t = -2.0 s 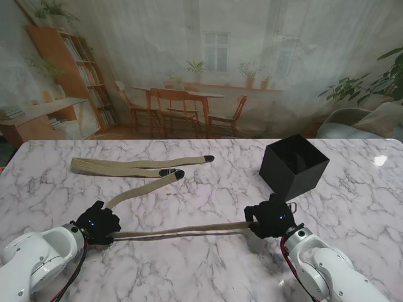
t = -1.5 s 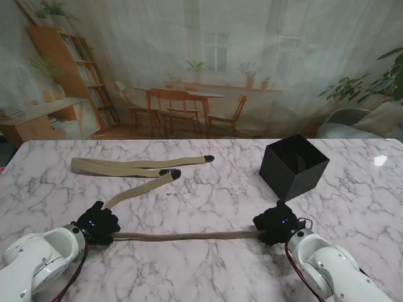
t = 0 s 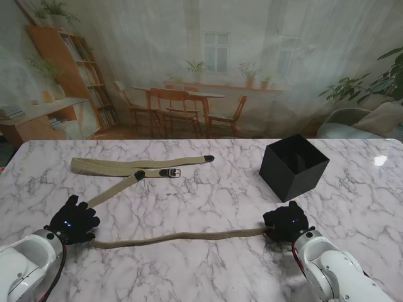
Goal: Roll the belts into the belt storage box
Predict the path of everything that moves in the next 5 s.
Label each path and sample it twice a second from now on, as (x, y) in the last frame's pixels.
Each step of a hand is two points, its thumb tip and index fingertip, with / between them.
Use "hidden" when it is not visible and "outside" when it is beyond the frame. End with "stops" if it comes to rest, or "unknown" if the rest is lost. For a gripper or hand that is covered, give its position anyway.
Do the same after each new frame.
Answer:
left hand: (94, 237)/(98, 221) (108, 220)/(112, 206) (130, 208)/(133, 193) (141, 204)/(144, 190) (143, 205)/(146, 191) (145, 205)/(147, 191) stops
right hand: (266, 232)/(266, 223) (272, 230)/(271, 220) (285, 224)/(272, 208) (294, 229)/(273, 205) (295, 234)/(272, 209) (289, 232)/(273, 209) (276, 232)/(277, 209) (269, 230)/(277, 208) (271, 237)/(275, 210) (273, 240)/(275, 218) (277, 237)/(281, 226)

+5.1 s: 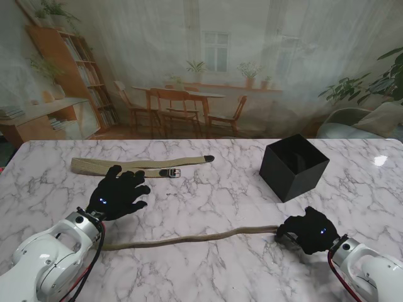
khaki woven belt: (166, 232) (169, 232) (171, 230) (174, 229) (176, 229) (181, 229) (185, 228) (188, 228) (190, 230) (191, 233) (194, 232)
right hand: (278, 237)/(281, 227) (281, 241)/(279, 228) (273, 235)/(269, 223) (265, 229)/(259, 219) (268, 233)/(262, 225) (271, 239)/(267, 228) (272, 241)/(267, 230) (271, 242)/(267, 230) (268, 242)/(264, 231) (265, 241)/(260, 229) (265, 242)/(260, 231)

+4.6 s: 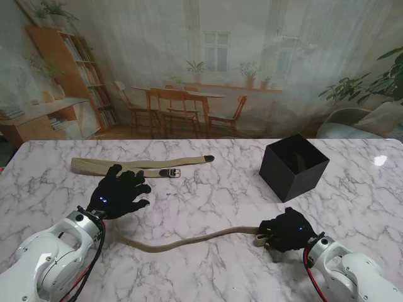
khaki woven belt: (191, 233) (195, 232) (198, 231) (201, 230) (203, 230) (204, 230) (204, 231) (204, 232) (204, 231) (205, 229) (210, 226)
right hand: (265, 241)/(260, 229) (265, 242)/(259, 232) (264, 243)/(259, 234) (266, 242)/(258, 232) (269, 240)/(260, 233) (270, 239)/(262, 236) (270, 242)/(261, 235) (267, 244)/(256, 231) (261, 239)/(247, 224) (259, 239)/(246, 229) (261, 242)/(250, 237)

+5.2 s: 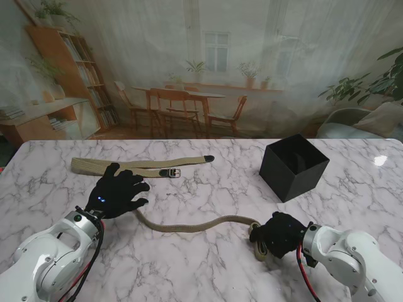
khaki woven belt: (213, 225) (214, 224) (215, 224) (215, 225) (215, 221) (219, 221) (220, 221) (221, 221) (222, 221) stops
right hand: (263, 244)/(251, 238) (265, 243)/(253, 234) (264, 245)/(253, 234) (260, 245)/(252, 230) (256, 240)/(239, 226) (257, 242)/(247, 236) (259, 242)/(246, 236) (260, 242)/(246, 236) (262, 241)/(248, 235) (264, 241)/(251, 237) (264, 241)/(252, 240)

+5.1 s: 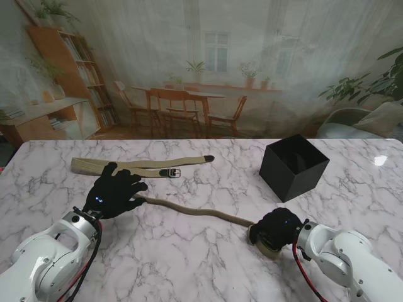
khaki woven belt: (225, 223) (229, 227) (229, 226) (230, 226) (230, 225) (229, 224) (231, 224) (230, 225) (231, 225) (233, 227) (237, 232)
right hand: (264, 240)/(253, 240) (263, 251)/(253, 235) (256, 246)/(246, 230) (253, 243)/(241, 232) (251, 241)/(237, 234) (250, 238)/(231, 228) (250, 239)/(237, 233) (253, 239)/(238, 232) (255, 237)/(240, 230) (255, 239)/(242, 229) (251, 243)/(243, 227)

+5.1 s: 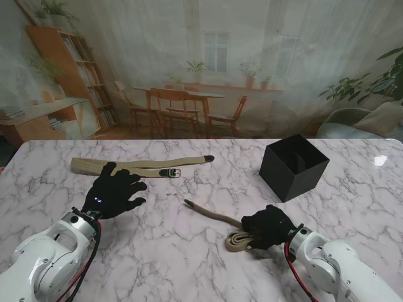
khaki woven belt: (238, 233) (240, 231) (242, 230) (246, 231) (247, 231) (246, 231) (242, 233) (241, 240) (242, 239) stops
right hand: (250, 244)/(244, 227) (248, 241)/(237, 226) (247, 239)/(238, 237) (251, 244)/(239, 237) (254, 243)/(239, 234) (256, 240)/(238, 233) (253, 244)/(234, 237) (246, 250)/(236, 235) (243, 247)/(229, 226) (242, 245)/(227, 221) (242, 245)/(237, 225)

